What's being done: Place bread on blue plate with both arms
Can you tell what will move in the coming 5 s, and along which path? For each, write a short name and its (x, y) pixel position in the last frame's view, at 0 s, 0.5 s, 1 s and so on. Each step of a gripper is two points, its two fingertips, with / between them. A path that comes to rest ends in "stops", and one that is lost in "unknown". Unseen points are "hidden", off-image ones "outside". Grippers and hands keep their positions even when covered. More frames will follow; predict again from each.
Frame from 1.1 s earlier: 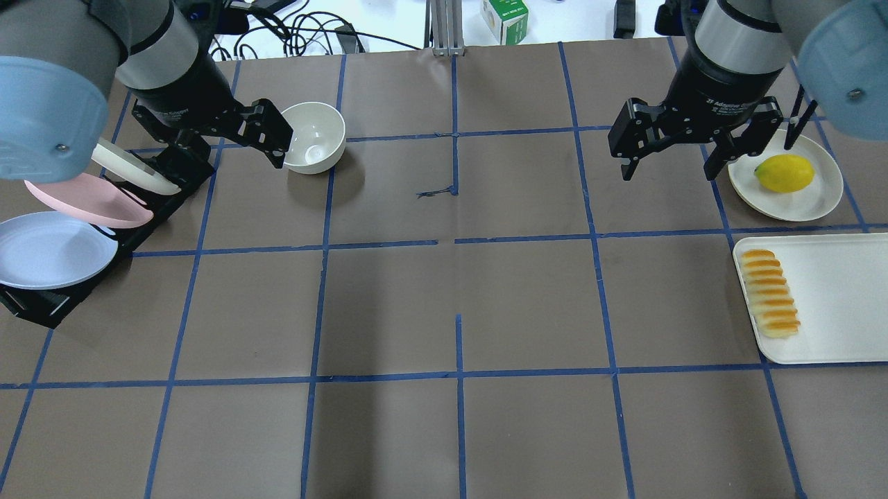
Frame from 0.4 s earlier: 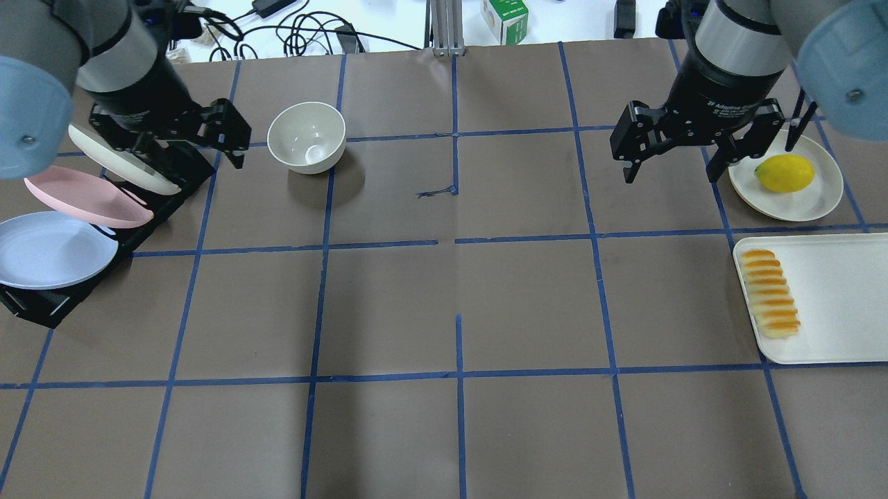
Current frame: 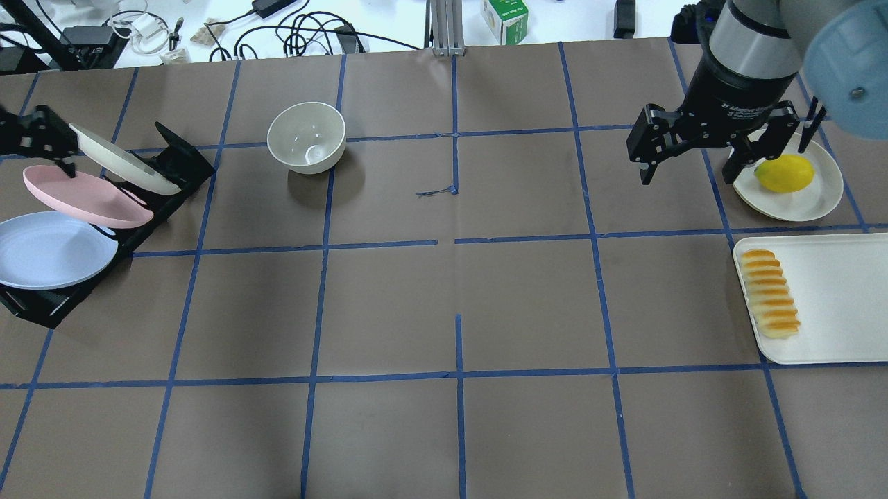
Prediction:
blue plate: (51, 249) (51, 249) (51, 249) (51, 249) (51, 250) (41, 252) (36, 275) (92, 306) (268, 245) (361, 230) (438, 223)
ridged golden bread: (770, 292) (770, 292) (770, 292) (770, 292) (770, 292) (770, 292) (771, 292) (777, 284) (800, 252) (721, 221) (623, 191)
robot's left gripper: (0, 185)/(78, 170) outside outside outside/(5, 246) outside outside outside outside (199, 254)/(199, 254) (355, 235)/(355, 235) (396, 235)/(396, 235)
robot's right gripper: (646, 179)/(722, 179) (721, 197)/(795, 196) (750, 227)/(814, 221) (751, 263)/(809, 260) (749, 276)/(805, 277) (746, 284)/(800, 286) (743, 289)/(793, 291) (762, 287)/(778, 289) (791, 254)/(798, 255) (758, 179)/(765, 179) (619, 174)/(625, 174)

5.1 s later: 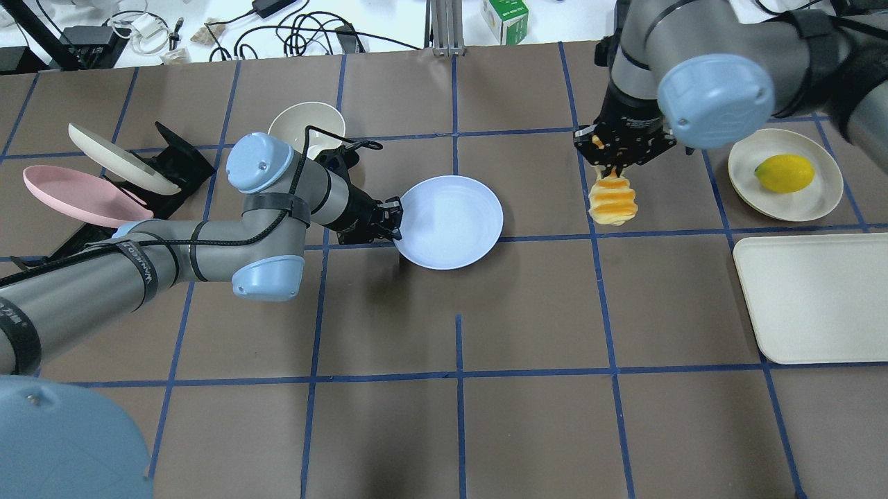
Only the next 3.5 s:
ridged golden bread: (610, 187) (554, 203) (498, 220) (453, 233) stops
robot's left gripper: (398, 235)/(398, 235) (371, 235)/(386, 229) (312, 207)/(360, 190) (234, 167)/(302, 149) (198, 165)/(274, 157) (203, 177)/(277, 171) stops
robot's right gripper: (605, 177)/(612, 177) (518, 197)/(524, 197) (464, 213)/(470, 214) (443, 225)/(456, 226) (429, 221)/(469, 223) (460, 199)/(513, 202) (562, 182)/(627, 188) (606, 185)/(681, 193)

